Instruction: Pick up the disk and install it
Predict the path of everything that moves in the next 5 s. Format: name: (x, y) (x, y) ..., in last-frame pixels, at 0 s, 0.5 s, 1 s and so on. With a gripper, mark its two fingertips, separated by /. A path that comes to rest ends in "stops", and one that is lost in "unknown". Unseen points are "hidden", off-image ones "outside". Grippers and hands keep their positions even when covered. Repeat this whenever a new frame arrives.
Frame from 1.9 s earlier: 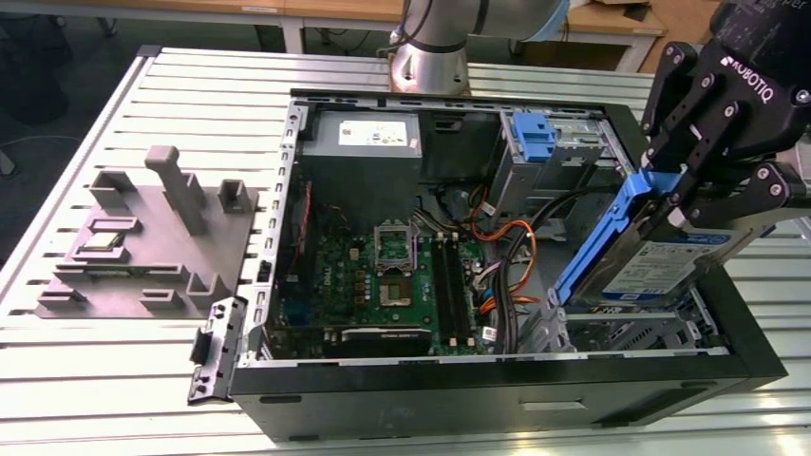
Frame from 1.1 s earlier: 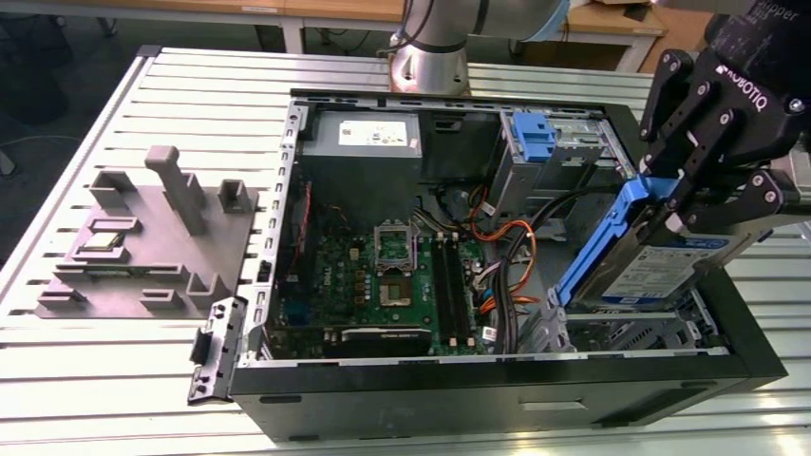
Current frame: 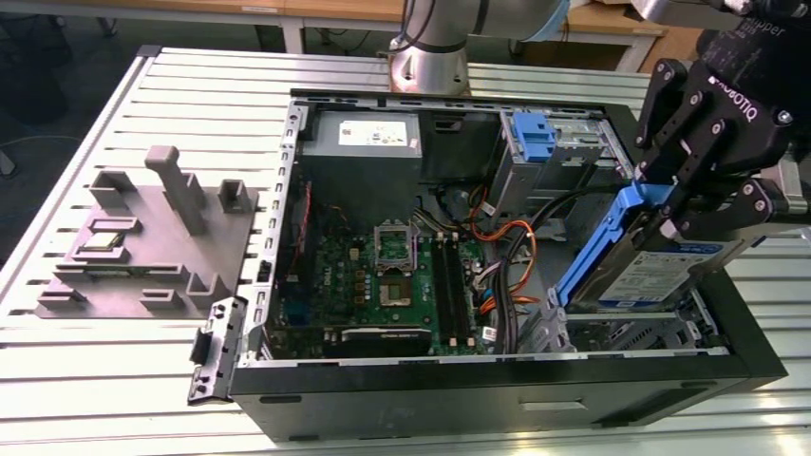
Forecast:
hard disk in blue caddy: (650, 256) (648, 257) (647, 259) (645, 261) (645, 261) (631, 277) (597, 317) (590, 326) stops
gripper: (632, 211)/(645, 241) (630, 215)/(642, 244) (628, 217)/(640, 246) (628, 217)/(640, 246) (628, 217)/(640, 246) (628, 217)/(641, 246) (626, 215)/(641, 252) (620, 222)/(635, 259) (617, 237)/(626, 258) (619, 249)/(620, 251) (619, 250)/(619, 250)

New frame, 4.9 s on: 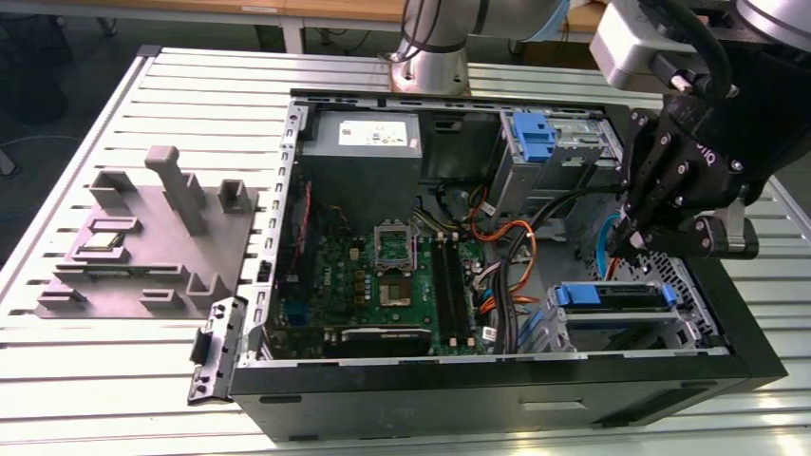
gripper: (619, 250)/(619, 250) (619, 250)/(619, 250) (619, 250)/(619, 250) (619, 251)/(619, 251) (614, 257)/(614, 257) (609, 263)/(609, 263) (608, 269)/(608, 269) stops

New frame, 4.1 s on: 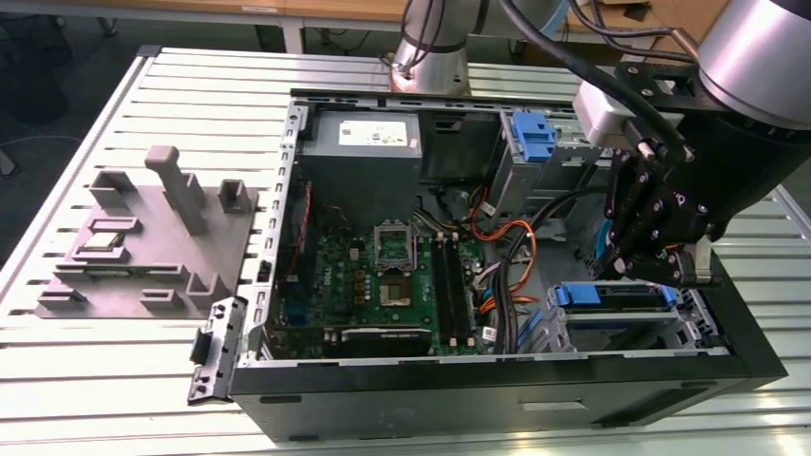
gripper: (606, 273)/(606, 273) (606, 273)/(606, 273) (609, 273)/(609, 273) (620, 273)/(620, 273) (624, 273)/(624, 273) (625, 273)/(625, 273) (634, 273)/(634, 273) (639, 272)/(639, 272) (643, 268)/(643, 268) (648, 263)/(648, 263) (648, 264)/(649, 264)

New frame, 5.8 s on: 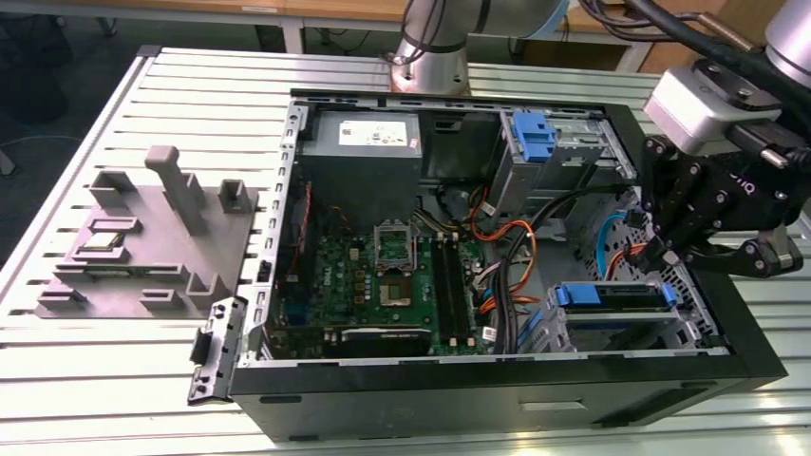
gripper: (648, 265)/(649, 265) (649, 265)/(649, 265) (650, 265)/(650, 265) (655, 264)/(655, 264) (660, 263)/(660, 263) (662, 262)/(662, 263) (664, 262)/(664, 263) (665, 262)/(665, 263) (664, 263)/(665, 263) (671, 261)/(671, 261) (675, 257)/(675, 258)

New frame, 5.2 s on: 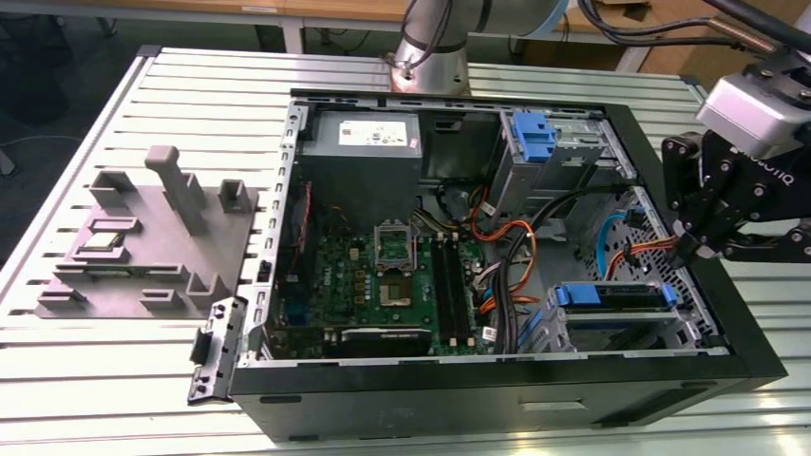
gripper: (676, 259)/(677, 260) (683, 264)/(683, 264) (685, 264)/(685, 265) (689, 267)/(689, 268) (694, 271)/(694, 271) (693, 270)/(695, 272) (686, 266)/(702, 277) (685, 265)/(703, 277) (683, 265)/(708, 282) (691, 275)/(717, 292) (691, 276)/(718, 292)

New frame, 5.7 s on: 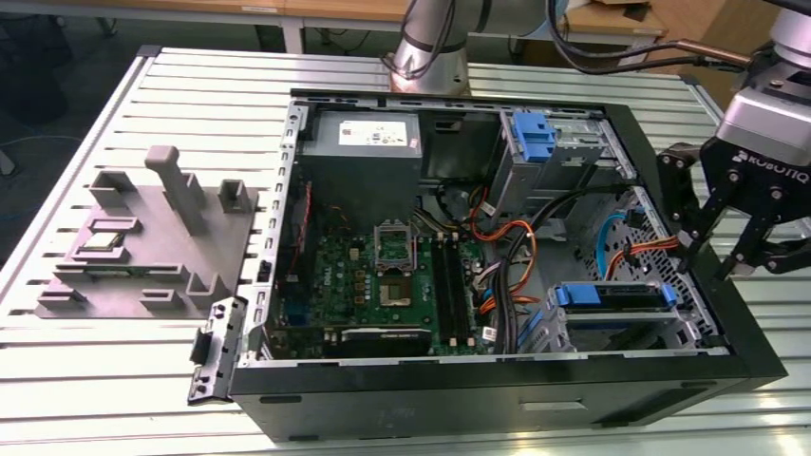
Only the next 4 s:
gripper: (688, 269)/(715, 284) (682, 258)/(708, 273) (679, 254)/(704, 268) (678, 254)/(704, 267) (678, 255)/(705, 266) (677, 252)/(704, 263) (672, 244)/(698, 254) stops

